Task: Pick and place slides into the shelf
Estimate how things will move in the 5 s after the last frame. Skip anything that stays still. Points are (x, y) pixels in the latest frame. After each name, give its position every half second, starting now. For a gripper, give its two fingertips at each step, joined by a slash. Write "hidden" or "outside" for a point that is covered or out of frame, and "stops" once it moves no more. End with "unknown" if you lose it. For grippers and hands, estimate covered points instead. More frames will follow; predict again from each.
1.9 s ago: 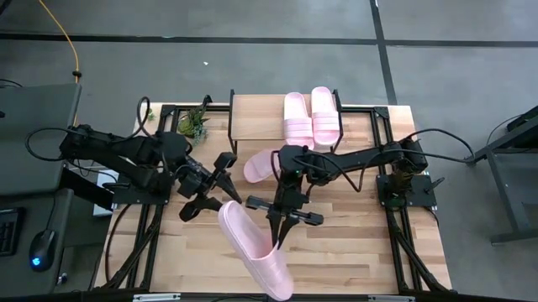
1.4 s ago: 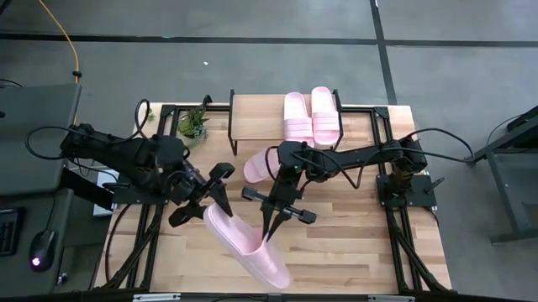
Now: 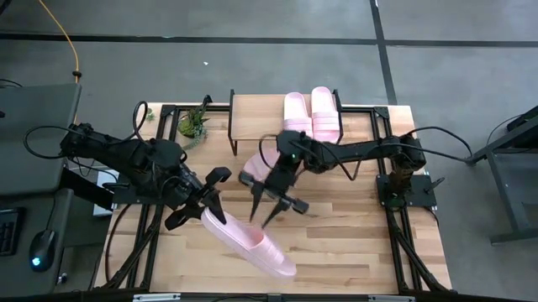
pink slide sandal: (249, 243) (250, 208) (250, 173) (250, 157) (250, 142) (245, 130) (241, 122) (242, 119) (243, 116) stops
robot's left gripper: (225, 223)/(221, 227) (223, 204)/(220, 208) (231, 175)/(230, 179) (237, 160)/(237, 163) (240, 150)/(240, 153) (240, 144)/(241, 147) (238, 131)/(238, 134) (243, 126)/(243, 129) (241, 119)/(241, 122) (244, 117)/(244, 120) (241, 120)/(242, 123)
robot's right gripper: (261, 227)/(250, 221) (264, 182)/(255, 175) (278, 137)/(274, 128) (280, 131)/(279, 122) (282, 135)/(281, 126) (279, 139)/(277, 130) (278, 140)/(276, 131) stops

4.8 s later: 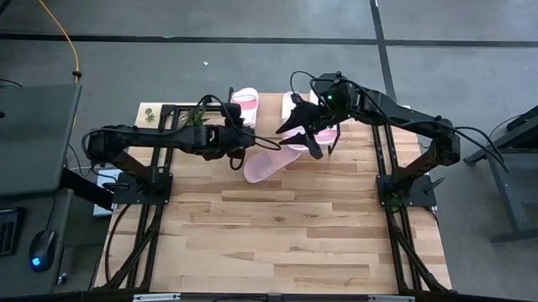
pink slide sandal: (243, 114) (243, 115) (243, 116) (243, 116) (243, 116) (243, 117) (243, 119) (242, 125) (242, 125) stops
robot's left gripper: (243, 119)/(243, 122) (239, 122)/(239, 127) (240, 125)/(240, 132) (238, 123)/(238, 137) (237, 131)/(236, 146) (234, 135)/(233, 150) (239, 153)/(236, 168) (238, 151)/(235, 165) (232, 143)/(230, 158) (230, 138)/(229, 153) (227, 125)/(227, 139)
robot's right gripper: (279, 144)/(276, 135) (279, 144)/(276, 135) (279, 144)/(276, 135) (279, 150)/(276, 140) (276, 152)/(273, 143) (274, 154)/(271, 145) (275, 154)/(272, 145) (276, 157)/(273, 148) (276, 166)/(273, 157) stops

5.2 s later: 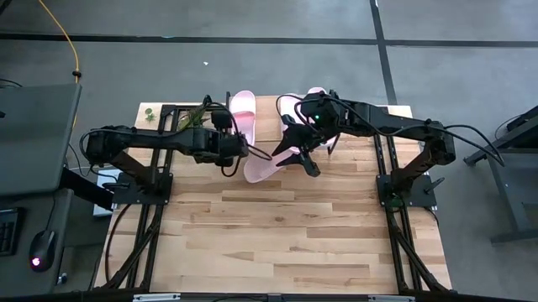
robot's left gripper: (230, 123)/(230, 137) (228, 123)/(228, 137) (224, 122)/(224, 136) (225, 117)/(226, 131) (220, 115)/(223, 130) (232, 146)/(232, 160) (232, 162)/(231, 171) (246, 166)/(245, 175) (254, 166)/(252, 175) (261, 173)/(258, 181) (261, 168)/(258, 176)
robot's right gripper: (276, 166)/(272, 157) (276, 166)/(272, 157) (276, 166)/(272, 158) (277, 172)/(273, 163) (276, 168)/(272, 159) (277, 176)/(275, 167) (273, 193)/(271, 185) (270, 195)/(269, 186) (271, 200)/(270, 191) (272, 207)/(271, 197) (273, 210)/(272, 200)

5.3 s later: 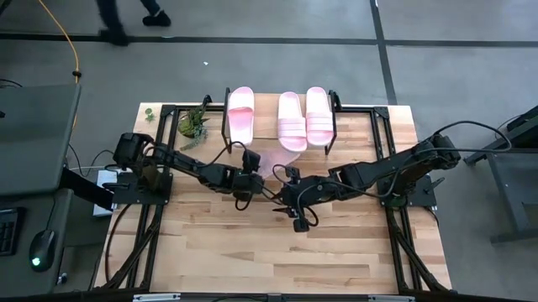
pink slide sandal with ribbed strap: (272, 162) (272, 162) (274, 161) (278, 161) (280, 161) (281, 160) (279, 159) (277, 164) (274, 167) (277, 174) (276, 181)
robot's left gripper: (259, 167)/(257, 175) (261, 167)/(258, 175) (261, 164)/(259, 171) (268, 163)/(265, 170) (273, 165)/(271, 173) (274, 167)/(272, 173) (273, 169)/(273, 170) (271, 172)/(271, 172) (267, 172)/(267, 172) (271, 179)/(271, 179) (271, 194)/(271, 195)
robot's right gripper: (273, 210)/(272, 200) (273, 210)/(272, 200) (273, 211)/(272, 201) (272, 211)/(271, 201) (272, 211)/(270, 201) (271, 211)/(270, 202) (271, 214)/(270, 204) (270, 201)/(270, 191) (274, 181)/(277, 172) (282, 171)/(287, 163) (286, 171)/(290, 162)

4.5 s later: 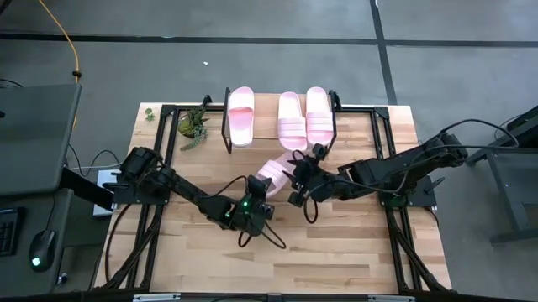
pink slide sandal with ribbed strap: (277, 174) (276, 181) (275, 183) (276, 179) (275, 168) (269, 145) (261, 124) (260, 121) (259, 118) (263, 120) (265, 119)
robot's left gripper: (271, 179)/(271, 179) (271, 194)/(271, 195) (269, 192)/(269, 192) (270, 189)/(270, 189) (268, 182)/(268, 182) (264, 158)/(264, 158) (259, 133)/(259, 133) (258, 126)/(258, 126) (255, 120)/(255, 120) (257, 120)/(257, 120) (268, 126)/(268, 126)
robot's right gripper: (282, 171)/(287, 163) (286, 171)/(290, 162) (287, 170)/(291, 162) (290, 171)/(294, 163) (290, 172)/(294, 163) (291, 172)/(295, 163) (294, 172)/(298, 164) (308, 171)/(313, 162) (310, 177)/(315, 168) stops

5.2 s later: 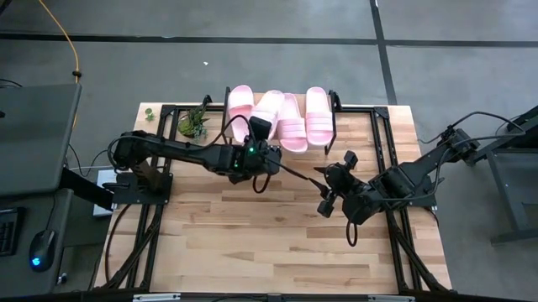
robot's left gripper: (265, 122)/(265, 122) (262, 117)/(262, 117) (268, 118)/(268, 118) (268, 119)/(268, 119) (266, 124)/(266, 124) (270, 122)/(268, 130) (277, 128)/(277, 141) (262, 130)/(264, 146) (244, 134)/(245, 152) (240, 135)/(240, 137) (242, 134)/(242, 134)
robot's right gripper: (309, 178)/(314, 169) (309, 178)/(314, 169) (309, 180)/(313, 171) (308, 181)/(313, 172) (308, 181)/(313, 172) (308, 181)/(312, 172) (308, 181)/(312, 172) (306, 179)/(311, 170) (303, 169)/(308, 160) (304, 159)/(308, 151) (304, 159)/(308, 150)

